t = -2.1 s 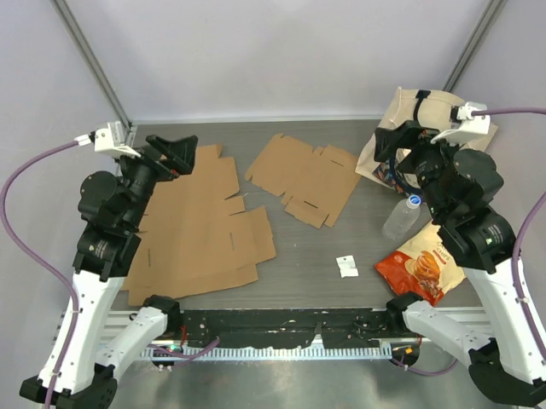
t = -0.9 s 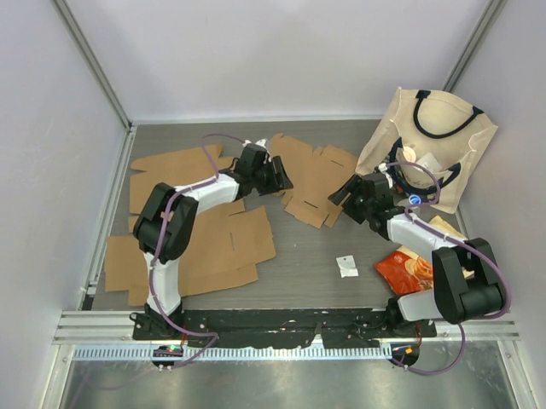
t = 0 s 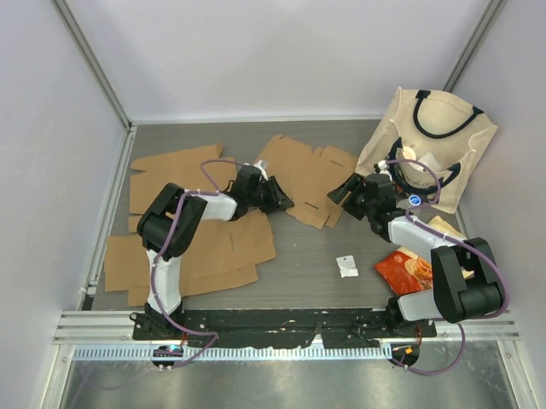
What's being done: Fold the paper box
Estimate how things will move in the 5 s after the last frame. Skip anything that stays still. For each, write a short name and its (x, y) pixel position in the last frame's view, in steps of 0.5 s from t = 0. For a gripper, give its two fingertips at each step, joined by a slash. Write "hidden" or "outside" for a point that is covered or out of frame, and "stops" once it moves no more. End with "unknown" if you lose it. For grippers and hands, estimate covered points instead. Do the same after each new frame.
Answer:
small brown cardboard box blank: (305, 179) (306, 181) (305, 177) (299, 177) (295, 179) (295, 177) (299, 172) (304, 166) (298, 191) (294, 211) (298, 207)
robot's left gripper: (288, 207)/(293, 204) (293, 206)/(293, 206) (287, 187)/(287, 187) (283, 192)/(283, 192) (280, 191)/(280, 191) (278, 199)/(278, 199) (268, 208)/(276, 206) (244, 156)/(264, 158) (222, 140)/(245, 151) (221, 151)/(239, 150) (252, 159)/(258, 154)
robot's right gripper: (330, 195)/(343, 204) (332, 196)/(347, 207) (337, 193)/(349, 208) (329, 185)/(335, 198) (327, 187)/(333, 201) (328, 183)/(331, 195) (323, 186)/(323, 186) (329, 145)/(329, 145) (325, 173)/(325, 173) (316, 184)/(316, 184) (319, 172)/(319, 172)

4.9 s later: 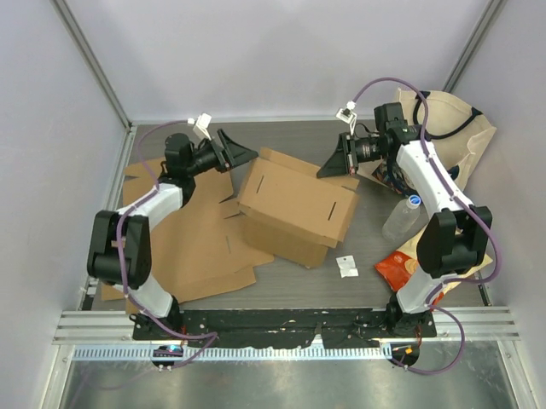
small brown cardboard box blank: (298, 208) (299, 205) (295, 209) (289, 217) (296, 205) (322, 170) (311, 176) (297, 183) (284, 187) (265, 198) (277, 213)
robot's left gripper: (249, 159)/(257, 153) (261, 154)/(261, 152) (265, 154)/(265, 153) (267, 156)/(267, 155) (252, 151)/(260, 148) (273, 171)/(296, 189) (305, 179)/(330, 205) (310, 173)/(312, 174) (260, 160)/(261, 160) (259, 176)/(260, 177) (265, 184)/(265, 185)
robot's right gripper: (318, 175)/(318, 175) (320, 169)/(320, 169) (317, 171)/(318, 170) (308, 175)/(309, 174) (311, 173)/(311, 173) (338, 142)/(339, 142) (348, 148)/(348, 149) (345, 148)/(345, 151) (337, 144)/(362, 139) (305, 157)/(316, 134) (300, 169)/(306, 147)

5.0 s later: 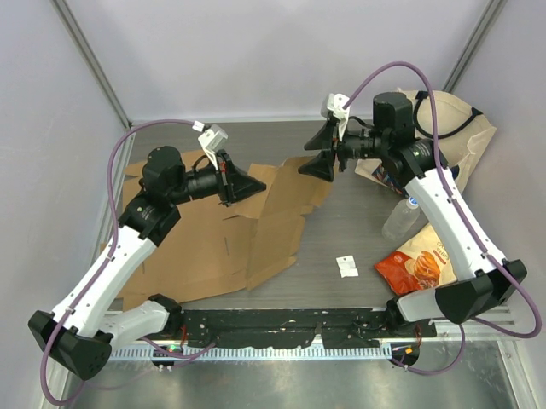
small brown cardboard box blank: (278, 215) (287, 220) (287, 210) (288, 219) (288, 222) (286, 221) (290, 220) (290, 220) (291, 222) (298, 231) (307, 237)
robot's left gripper: (265, 184)/(265, 185) (263, 180)/(263, 181) (235, 171)/(252, 174) (247, 148)/(256, 149) (278, 155)/(282, 157) (285, 161)/(289, 164) (233, 181)/(242, 182) (239, 186)/(242, 184) (261, 190)/(262, 189) (268, 206)/(271, 204) (255, 196)/(263, 194)
robot's right gripper: (299, 169)/(304, 147) (295, 168)/(295, 167) (302, 177)/(302, 176) (302, 182)/(303, 182) (303, 182)/(303, 182) (303, 182)/(303, 182) (308, 180)/(308, 180) (307, 182)/(307, 182) (309, 178)/(309, 177) (315, 189)/(315, 189) (319, 197)/(319, 197)

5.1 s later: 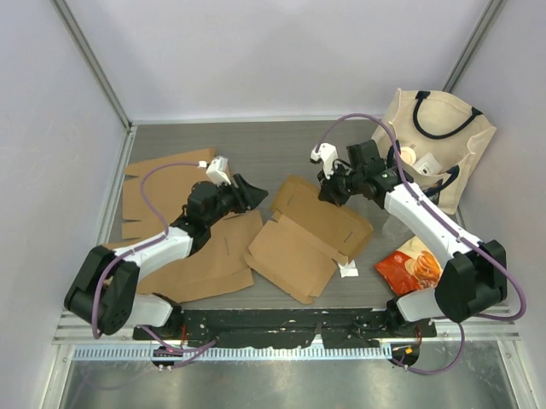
small brown cardboard box blank: (308, 238) (310, 239) (310, 239) (311, 241) (320, 244) (321, 244) (320, 243) (319, 242) (320, 242) (322, 242) (319, 235)
small white packet: (347, 267) (348, 268) (349, 269) (352, 269) (370, 268) (376, 268) (376, 268) (376, 268) (378, 270) (382, 274) (383, 274)
robot's left gripper: (257, 194)/(267, 192) (273, 180)/(285, 186) (294, 175)/(300, 190) (299, 186)/(300, 193) (295, 197)/(296, 198) (293, 198)/(294, 199) (293, 196)/(293, 198) (292, 197)/(293, 198) (293, 196)/(293, 198) (278, 177)/(288, 186) (270, 186)/(273, 187)
robot's right gripper: (320, 197)/(320, 197) (316, 197)/(316, 196) (313, 196)/(313, 196) (313, 197)/(313, 197) (314, 190)/(327, 180) (321, 180)/(330, 193) (318, 180)/(321, 192) (320, 189)/(322, 201) (317, 189)/(318, 195) (318, 200)/(318, 200) (317, 190)/(317, 190)

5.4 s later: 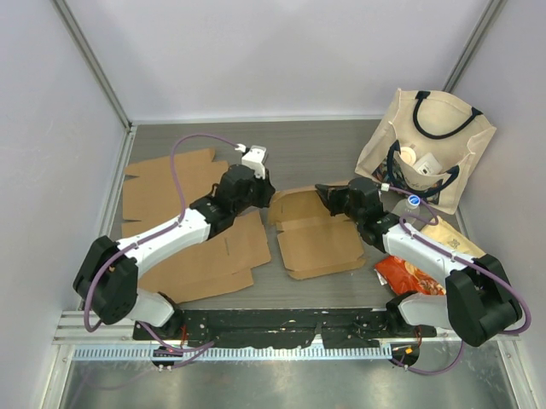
small brown cardboard box blank: (317, 230) (322, 226) (325, 223) (325, 221) (323, 221) (322, 221) (322, 223) (322, 224) (322, 224) stops
robot's left gripper: (273, 189)/(275, 190) (277, 192)/(279, 193) (281, 194)/(284, 195) (275, 196)/(285, 200) (247, 191)/(260, 193) (272, 199)/(283, 206) (280, 196)/(291, 204) (273, 203)/(285, 212) (280, 200)/(291, 208) (278, 196)/(291, 205) (281, 189)/(284, 190)

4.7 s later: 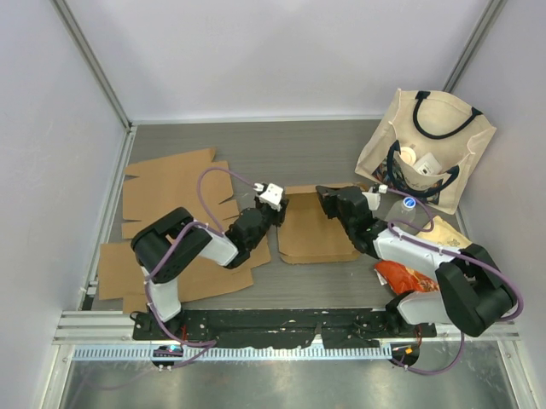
small brown cardboard box blank: (319, 222) (317, 222) (315, 223) (314, 223) (314, 223) (314, 221) (314, 219) (313, 218) (309, 216) (306, 214) (305, 214)
robot's left gripper: (278, 194)/(288, 199) (281, 186)/(282, 186) (265, 197)/(282, 203) (251, 184)/(276, 188) (267, 189)/(283, 189) (266, 192)/(284, 193) (267, 202)/(283, 209) (268, 200)/(279, 203) (270, 192)/(271, 192) stops
robot's right gripper: (318, 189)/(318, 189) (316, 188)/(316, 188) (313, 191)/(313, 191) (312, 190)/(313, 193) (311, 189)/(315, 197) (310, 188)/(318, 199) (329, 184)/(350, 191) (334, 169)/(358, 171) (332, 167)/(353, 172) (329, 180)/(345, 186) (327, 180)/(332, 185)

